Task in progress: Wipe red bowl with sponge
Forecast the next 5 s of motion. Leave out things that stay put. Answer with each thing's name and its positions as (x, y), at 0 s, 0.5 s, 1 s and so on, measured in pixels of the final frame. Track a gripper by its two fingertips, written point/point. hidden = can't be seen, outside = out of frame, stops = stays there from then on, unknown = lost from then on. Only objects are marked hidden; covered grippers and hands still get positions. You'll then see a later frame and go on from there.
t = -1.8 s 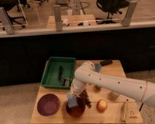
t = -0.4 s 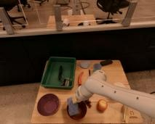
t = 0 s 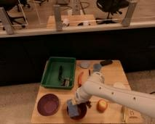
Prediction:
blue sponge: (73, 108) (77, 110) (79, 110) (79, 107) (72, 106) (73, 111) (78, 109) (78, 108) (76, 107) (74, 107) (76, 112)
dark red bowl: (77, 110) (77, 110) (78, 111) (77, 111) (77, 110) (77, 110) (77, 110) (77, 111) (78, 111) (78, 112) (79, 113)
robot's right gripper: (76, 103)/(72, 105) (81, 105)/(76, 106) (84, 105)/(80, 106) (82, 103)/(78, 103) (75, 102)/(71, 103) (77, 106)/(72, 107) (83, 105)/(79, 106) (84, 101)/(80, 101) (78, 98)/(74, 99) (77, 103)/(73, 104) (79, 106)/(75, 108)

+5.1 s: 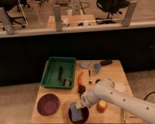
blue sponge: (77, 112) (81, 114) (81, 111) (78, 111) (73, 112) (74, 114) (77, 116) (81, 113) (80, 108) (75, 107) (72, 111)
robot's right gripper: (80, 107)/(76, 108) (85, 109)/(80, 110) (86, 106)/(81, 107) (80, 103)/(76, 104) (76, 105)/(71, 107) (76, 111)/(72, 113) (81, 112)/(76, 114) (85, 110)/(81, 111) (84, 103)/(80, 103) (78, 101)/(74, 102) (75, 106)/(71, 108)

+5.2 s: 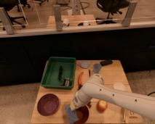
blue sponge: (72, 113) (75, 116) (80, 117) (80, 113) (79, 109) (75, 108) (73, 111) (75, 114) (80, 115) (82, 111) (79, 105)
robot's right gripper: (75, 108)/(71, 110) (79, 111)/(75, 113) (84, 112)/(80, 114) (86, 109)/(82, 110) (82, 103)/(78, 104) (77, 102)/(73, 103) (74, 106)/(70, 108) (77, 108)/(73, 110) (83, 109)/(79, 111) (85, 105)/(82, 107) (82, 100)/(79, 102)

